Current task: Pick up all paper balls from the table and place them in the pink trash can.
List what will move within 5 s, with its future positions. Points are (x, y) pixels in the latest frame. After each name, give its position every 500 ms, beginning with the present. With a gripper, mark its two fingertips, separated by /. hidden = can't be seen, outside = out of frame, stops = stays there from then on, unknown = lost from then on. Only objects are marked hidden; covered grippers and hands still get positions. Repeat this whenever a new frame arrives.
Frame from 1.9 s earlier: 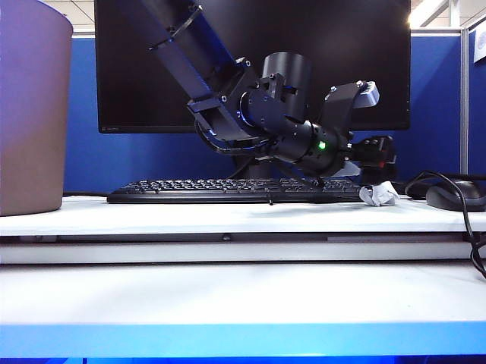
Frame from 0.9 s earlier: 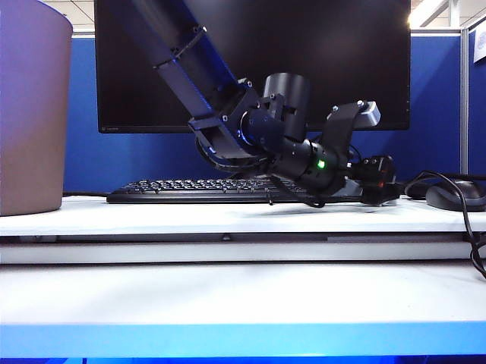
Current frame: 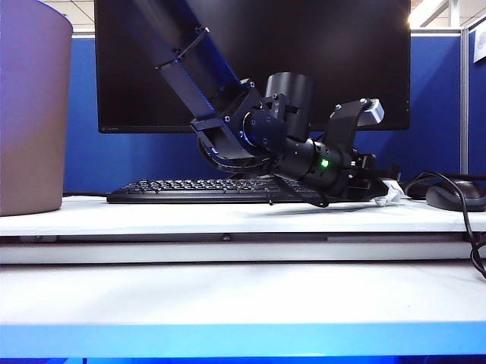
white crumpled paper ball: (387, 193) (357, 145) (289, 32) hidden hidden hidden hidden hidden hidden hidden hidden
robot's left gripper: (387, 189)/(390, 190) (381, 175)/(384, 175) (296, 20)/(299, 20) outside outside outside outside outside outside outside outside

